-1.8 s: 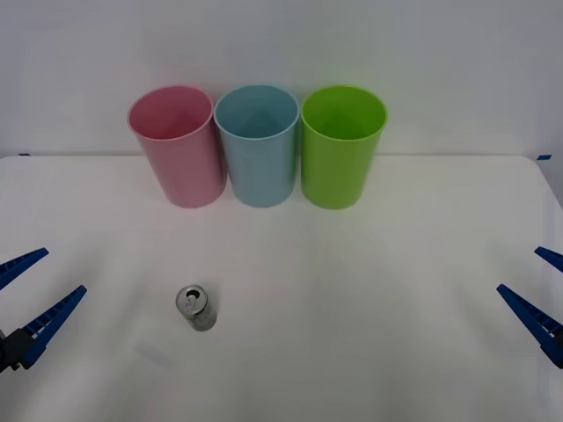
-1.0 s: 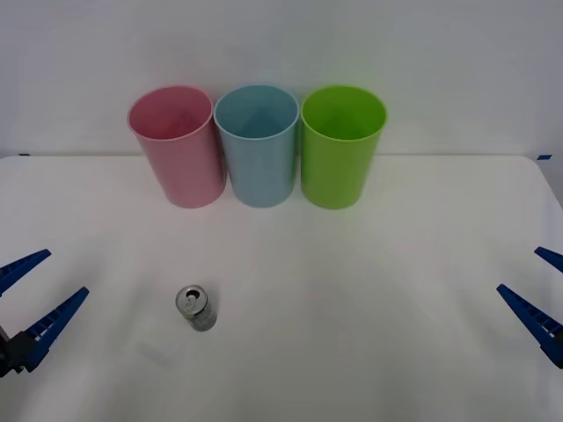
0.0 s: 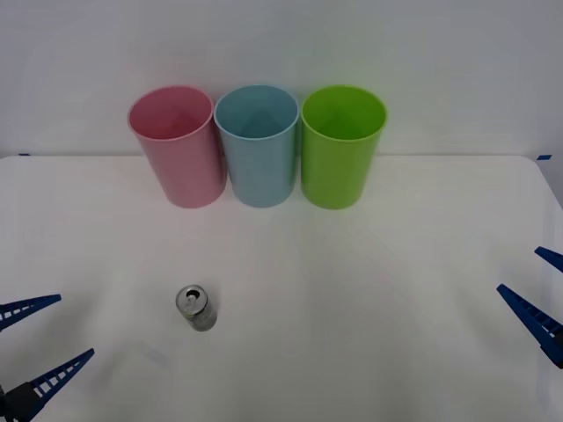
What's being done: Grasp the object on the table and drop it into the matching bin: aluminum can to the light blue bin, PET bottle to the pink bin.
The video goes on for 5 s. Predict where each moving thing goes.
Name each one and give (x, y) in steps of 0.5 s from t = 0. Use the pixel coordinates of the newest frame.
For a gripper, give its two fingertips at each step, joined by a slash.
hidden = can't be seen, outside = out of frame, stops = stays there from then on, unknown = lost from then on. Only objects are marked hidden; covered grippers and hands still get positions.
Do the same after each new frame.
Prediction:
left gripper: (60, 297)/(93, 351) (80, 310)/(113, 361) (103, 321)/(137, 373) (123, 323)/(160, 367) (138, 317)/(177, 358) (154, 309)/(193, 349) (169, 302)/(208, 339) (181, 293)/(219, 330) (186, 294)/(223, 323) (188, 297)/(225, 317) (191, 301)/(226, 311)

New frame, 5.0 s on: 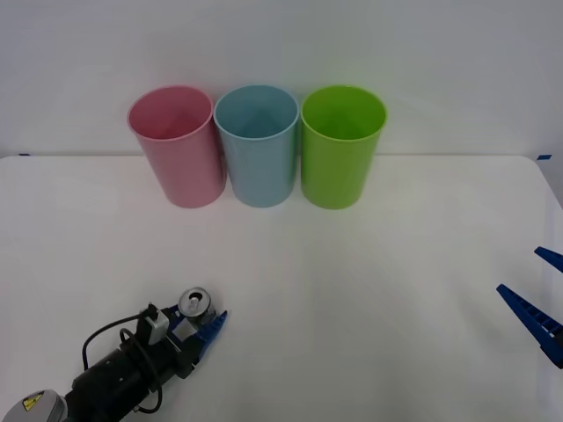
aluminum soda can: (198, 310) (181, 308) (160, 304) (118, 287) (113, 247) (162, 199) (156, 161) (162, 126) (179, 95) (194, 69) (210, 55)
left gripper: (191, 301)/(226, 311) (172, 300)/(205, 310) (149, 298)/(181, 307) (109, 282)/(144, 286) (108, 244)/(144, 244) (158, 196)/(192, 197) (152, 160)/(186, 159) (158, 128)/(191, 125) (174, 97)/(205, 94) (187, 73)/(218, 69) (202, 58)/(233, 56)

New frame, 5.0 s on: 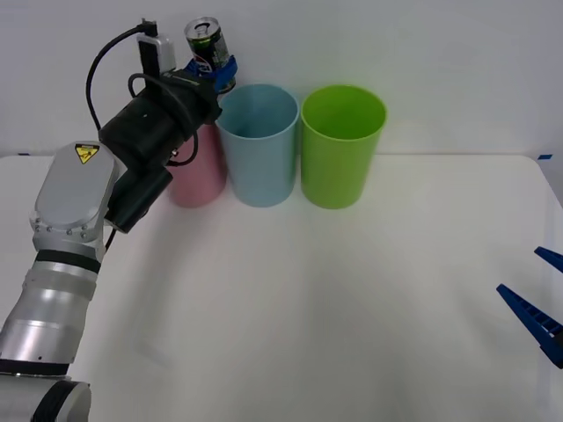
aluminum soda can: (210, 55) (228, 51) (239, 57) (255, 123) (263, 156) stops
left gripper: (202, 58)/(233, 56) (218, 52)/(250, 51) (223, 47)/(262, 49) (222, 43)/(274, 52) (219, 53)/(272, 62) (208, 72)/(260, 79) (194, 98)/(243, 110) (180, 127)/(225, 148) (165, 156)/(208, 186) (139, 183)/(180, 220) (113, 209)/(153, 254)

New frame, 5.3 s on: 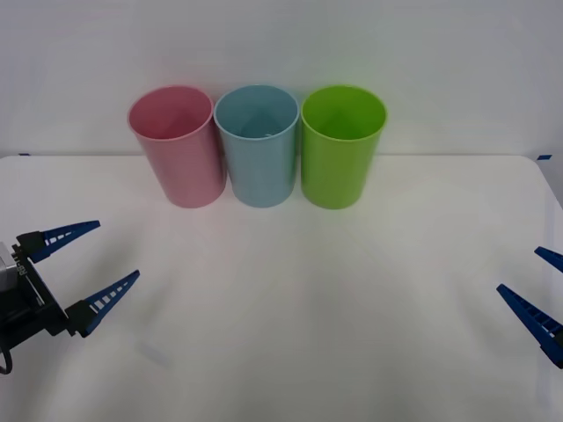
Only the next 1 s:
left gripper: (99, 223)/(138, 272) (81, 238)/(119, 289) (58, 250)/(98, 298)

